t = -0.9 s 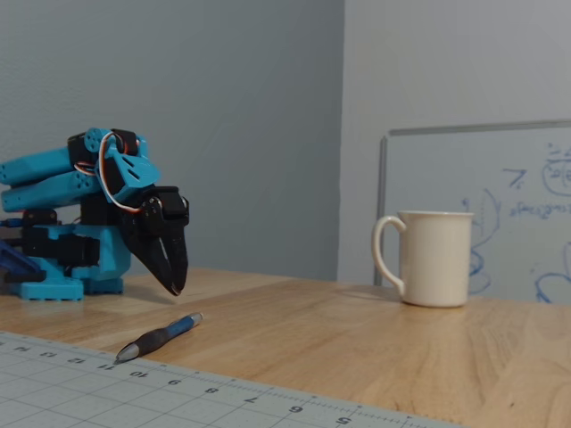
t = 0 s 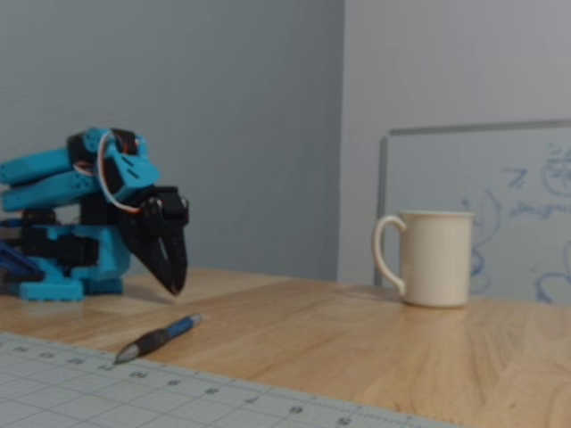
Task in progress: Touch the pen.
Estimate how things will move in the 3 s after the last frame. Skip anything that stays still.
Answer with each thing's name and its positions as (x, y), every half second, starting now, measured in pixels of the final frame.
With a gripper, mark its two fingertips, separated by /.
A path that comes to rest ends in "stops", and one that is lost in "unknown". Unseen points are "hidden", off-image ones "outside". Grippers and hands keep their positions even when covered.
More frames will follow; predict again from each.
black robot gripper: (176, 295)/(179, 292) (201, 262)/(205, 258) (221, 266)/(225, 265) (206, 298)/(209, 298) (190, 312)/(193, 313) (182, 318)/(184, 319) (182, 318)/(184, 319)

